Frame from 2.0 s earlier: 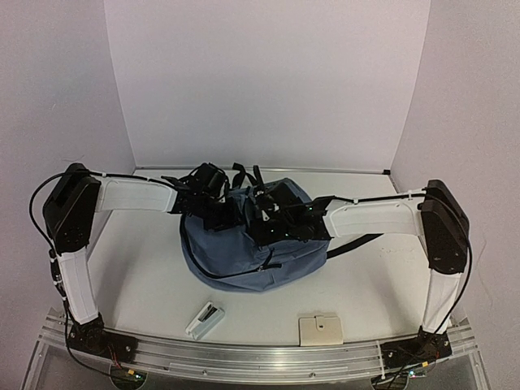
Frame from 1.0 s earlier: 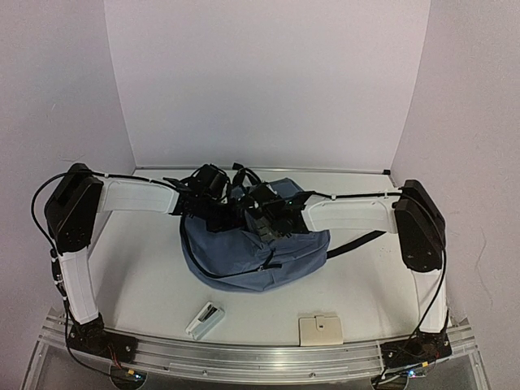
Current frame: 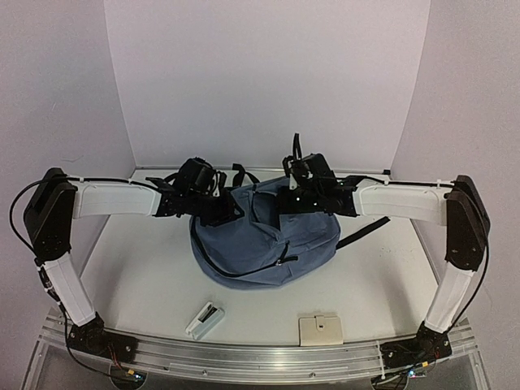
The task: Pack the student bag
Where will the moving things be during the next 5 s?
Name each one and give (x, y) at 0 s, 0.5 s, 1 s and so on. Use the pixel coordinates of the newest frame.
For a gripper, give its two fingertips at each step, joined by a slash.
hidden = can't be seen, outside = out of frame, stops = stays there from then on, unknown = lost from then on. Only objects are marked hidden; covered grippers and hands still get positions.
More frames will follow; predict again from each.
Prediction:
pale blue stapler: (205, 321) (205, 321) (205, 321) (205, 321) (227, 288) (247, 253) (268, 218) (272, 218) (277, 222) hidden hidden
left gripper: (244, 216)/(244, 212) (239, 250)/(240, 245) (217, 319)/(226, 311) (208, 328)/(218, 321) (227, 292)/(240, 284) (247, 253)/(257, 244) (268, 214)/(275, 204) (271, 215)/(277, 206) (277, 224)/(281, 212) (282, 231)/(282, 218) (270, 234)/(271, 223)
right gripper: (278, 205)/(277, 200) (278, 205)/(277, 200) (278, 205)/(277, 200) (278, 204)/(277, 199) (278, 204)/(277, 199) (279, 206)/(279, 201) (281, 207)/(280, 202) (281, 207)/(280, 202) (281, 206)/(280, 202) (275, 204)/(273, 198) (290, 232)/(286, 227)

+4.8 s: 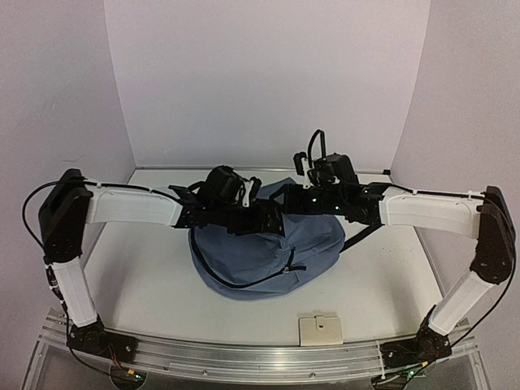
beige wallet: (320, 331) (320, 331) (320, 331) (320, 331) (312, 331) (293, 308) (271, 284) (263, 285) (252, 272) (226, 219) (236, 220)
left gripper: (284, 233)/(283, 219) (255, 235)/(257, 227) (245, 239)/(246, 234) (244, 242)/(245, 238) (243, 243)/(245, 239) (259, 251)/(262, 246) (272, 267)/(277, 260) (266, 277)/(270, 272) (253, 265)/(257, 261) (223, 212)/(226, 208) (233, 213)/(235, 209)
right gripper: (272, 202)/(269, 197) (311, 266)/(306, 261) (329, 316)/(325, 311) (334, 331)/(330, 326) (329, 331)/(326, 327) (310, 307)/(308, 303) (288, 282)/(285, 277) (281, 279)/(278, 274) (276, 265)/(272, 258) (265, 221)/(262, 213) (265, 222)/(261, 216)

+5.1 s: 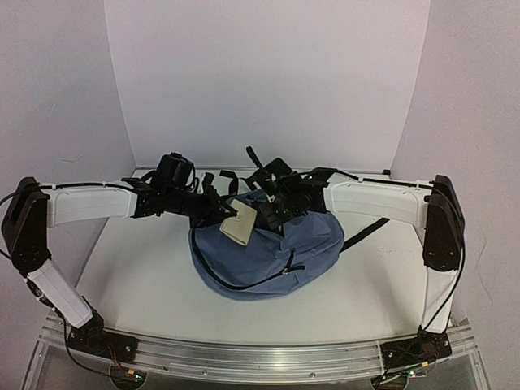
beige wallet: (238, 222) (253, 220) (267, 213) (275, 211) (276, 213) (275, 216) (275, 218) stops
left gripper: (235, 216)/(237, 212) (250, 214)/(253, 210) (263, 209)/(265, 206) (272, 214)/(273, 209) (272, 221)/(274, 212) (267, 223)/(269, 211) (243, 212)/(249, 200) (223, 203)/(232, 191) (221, 199)/(233, 190) (219, 202)/(232, 194) (225, 204)/(231, 200)
right gripper: (265, 222)/(261, 215) (267, 219)/(264, 213) (270, 215)/(267, 209) (271, 213)/(269, 207) (271, 214)/(269, 208) (272, 213)/(269, 207) (273, 192)/(269, 186) (273, 177)/(267, 171) (260, 188)/(253, 183) (253, 196)/(246, 191) (252, 197)/(248, 193)

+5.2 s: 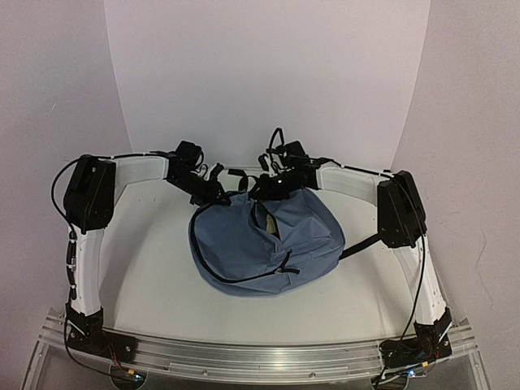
blue backpack: (265, 240) (266, 240) (265, 241) (266, 241) (277, 249) (288, 258) (288, 258) (288, 258) (288, 260) (288, 261) (282, 256)
beige wallet: (273, 223) (272, 223) (272, 223) (273, 226) (287, 234) (301, 242) (301, 242) (301, 242) (301, 242) (299, 239) hidden
left gripper: (227, 205)/(231, 202) (227, 207)/(230, 204) (230, 204)/(233, 201) (235, 211)/(239, 208) (239, 217)/(244, 212) (241, 223)/(248, 215) (239, 230)/(246, 223) (240, 234)/(244, 230) (239, 231)/(242, 227) (237, 228)/(240, 225) (232, 222)/(236, 219)
right gripper: (251, 197)/(249, 194) (252, 192)/(250, 189) (257, 190)/(254, 186) (266, 216)/(263, 212) (280, 219)/(276, 214) (288, 217)/(283, 211) (265, 225)/(261, 220) (257, 229)/(253, 225) (256, 232)/(252, 229) (259, 235)/(255, 232) (271, 235)/(267, 231)

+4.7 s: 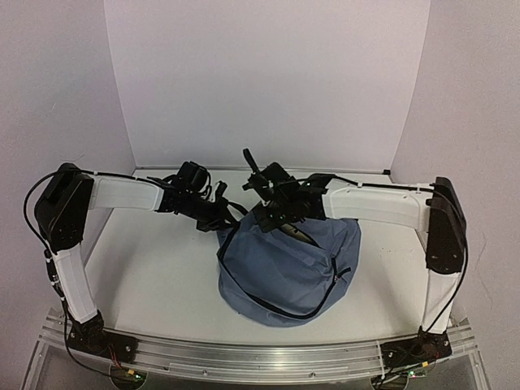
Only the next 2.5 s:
blue backpack: (287, 259) (278, 253) (268, 246) (262, 242) stops
left gripper: (236, 226)/(239, 223) (230, 219)/(233, 216) (224, 212)/(226, 209) (200, 203)/(204, 199) (167, 193)/(172, 188) (134, 183)/(141, 176)
right gripper: (265, 232)/(261, 228) (276, 237)/(273, 234) (287, 243)/(284, 240) (300, 233)/(296, 229) (322, 216)/(315, 210) (343, 199)/(334, 191)

